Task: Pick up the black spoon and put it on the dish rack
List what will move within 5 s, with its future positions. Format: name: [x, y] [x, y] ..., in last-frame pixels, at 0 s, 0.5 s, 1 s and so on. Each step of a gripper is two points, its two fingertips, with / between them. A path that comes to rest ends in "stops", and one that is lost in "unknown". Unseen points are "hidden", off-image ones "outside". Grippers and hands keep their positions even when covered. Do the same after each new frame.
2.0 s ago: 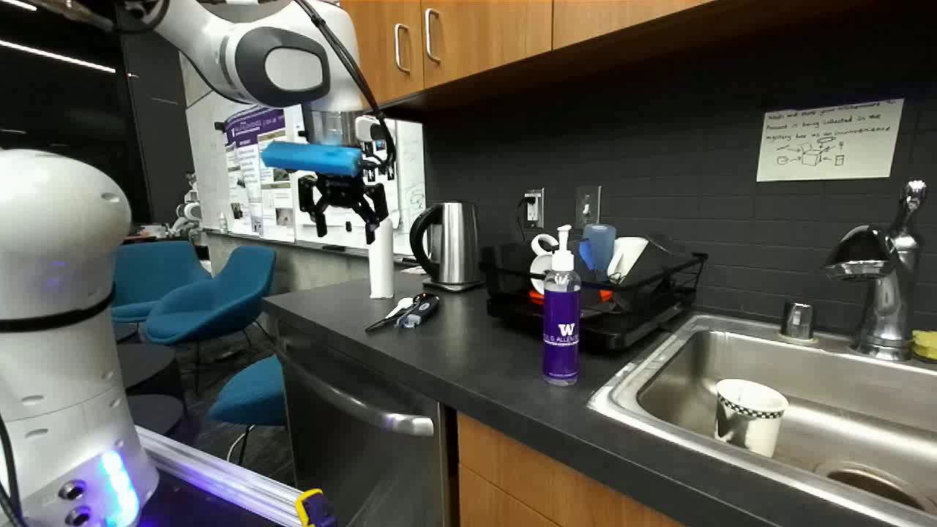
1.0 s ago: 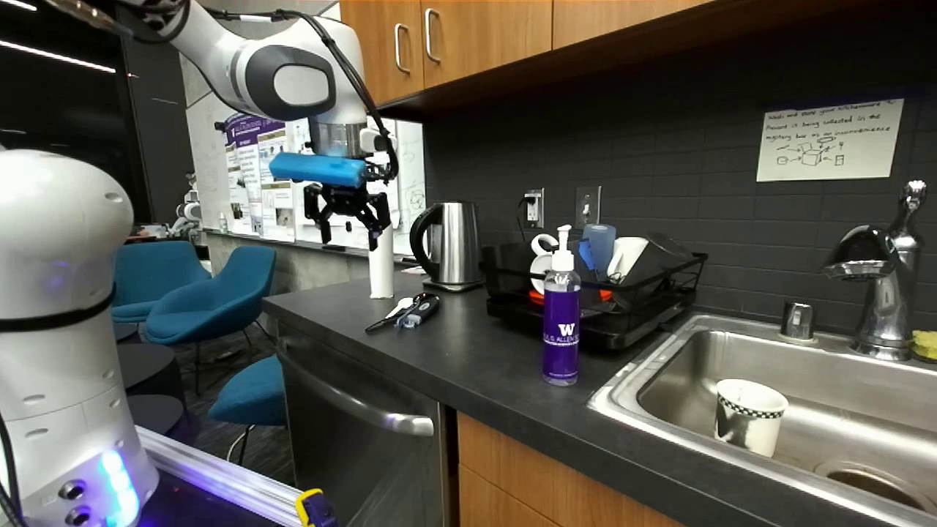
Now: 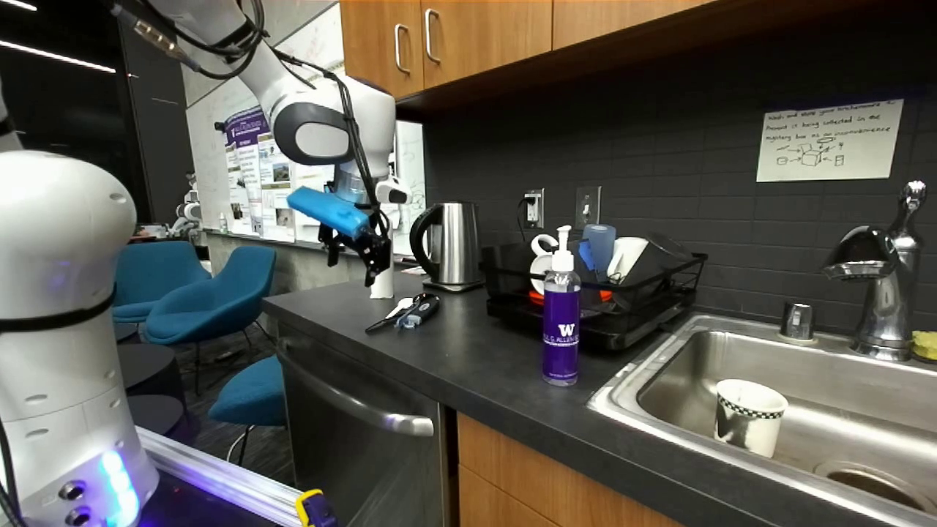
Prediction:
gripper: [369, 285]/[334, 267] [374, 299]/[339, 280] [380, 313]/[346, 294] [389, 322]/[355, 302] [391, 325]/[357, 305] [385, 324]/[352, 304] [383, 323]/[349, 304] [388, 324]/[355, 307] [381, 324]/[349, 306] [375, 313]/[344, 294] [374, 312]/[343, 293]

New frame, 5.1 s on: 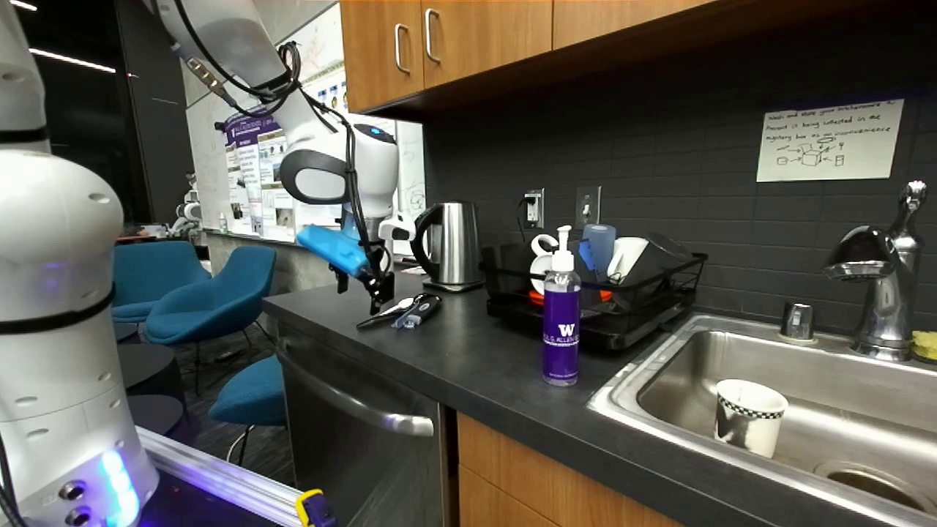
white plastic spoon: [395, 307] [395, 307] [395, 307] [395, 307] [394, 306] [383, 305] [340, 300] [322, 297] stops
gripper: [374, 313]/[343, 293] [374, 318]/[344, 299] [377, 318]/[347, 299] [376, 321]/[345, 303] [372, 322]/[344, 306] [364, 319]/[353, 313] [359, 316]/[358, 316] [366, 308]/[359, 304] [374, 309]/[348, 299] [376, 310]/[341, 304] [380, 304]/[347, 298]

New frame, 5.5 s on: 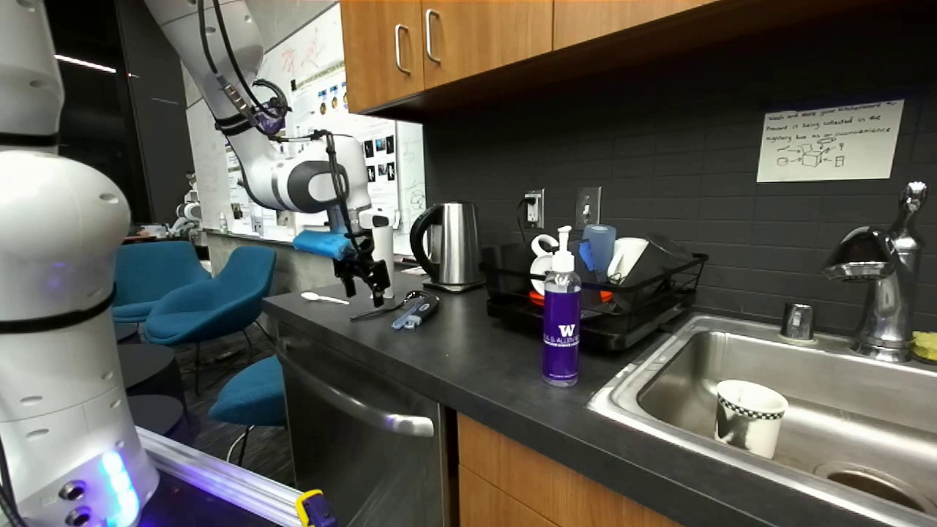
black spoon: [389, 305] [389, 305] [389, 305] [389, 305] [388, 301] [387, 285] [384, 261] [382, 236] [403, 222] [420, 214] [435, 208]
gripper: [379, 305]/[353, 296] [381, 312]/[358, 304] [382, 319]/[361, 312] [376, 315]/[366, 312] [372, 314]/[366, 312] [363, 294]/[358, 291] [351, 261]/[348, 256] [354, 244]/[352, 238] [371, 227]/[370, 221] [387, 218]/[387, 211] [401, 205]/[402, 197]

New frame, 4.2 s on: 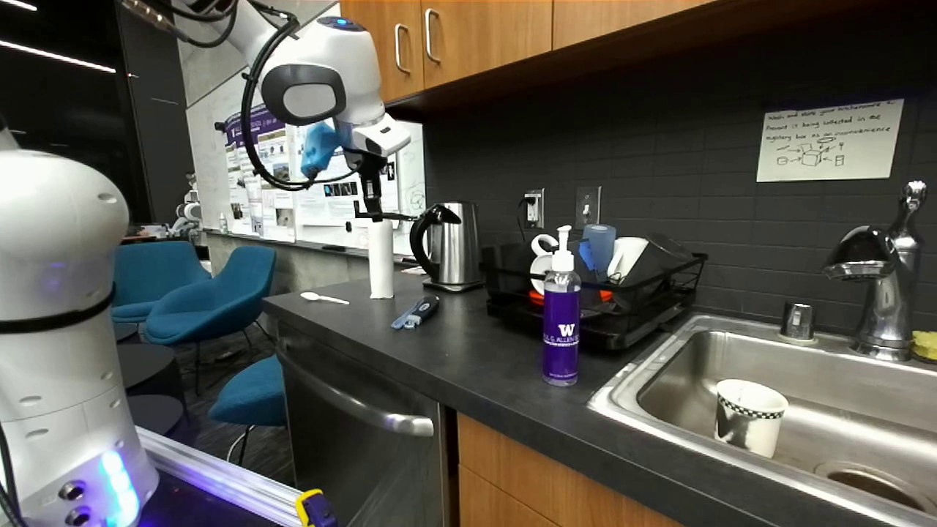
black spoon: [411, 217] [426, 212] [441, 206] [452, 212] [463, 218] [471, 220] [479, 221] [484, 225] [487, 230] [491, 235] [497, 238]
gripper: [378, 221]/[377, 214] [393, 214]/[394, 207] [405, 204]/[407, 196] [419, 208]/[422, 200] [428, 208]/[431, 201] [436, 212]/[440, 205] [445, 214]/[449, 207] [452, 217]/[455, 210] [459, 221]/[462, 214] [463, 225]/[466, 218] [462, 230]/[471, 212]

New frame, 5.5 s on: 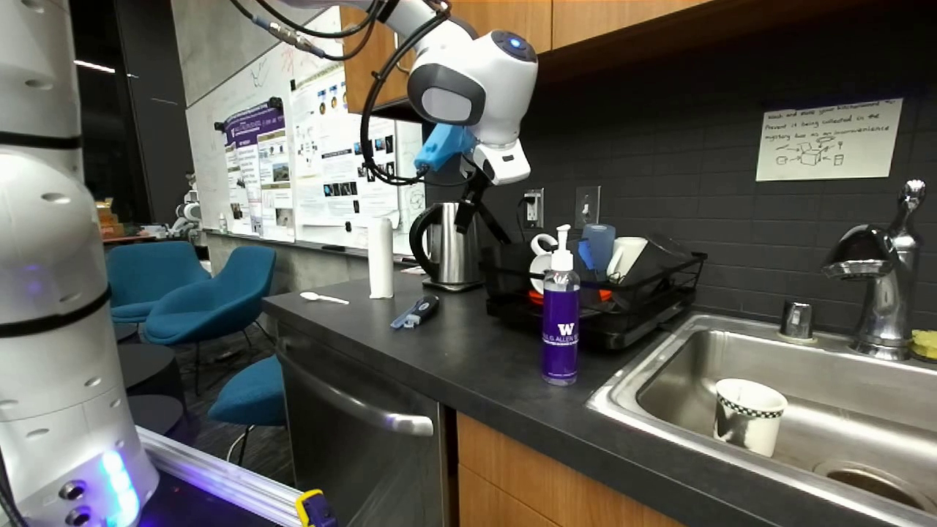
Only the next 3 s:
gripper: [461, 231]/[473, 203] [449, 230]/[458, 201] [427, 234]/[430, 204] [387, 244]/[382, 214] [350, 255]/[334, 229] [327, 269]/[301, 248] [314, 268]/[282, 252]

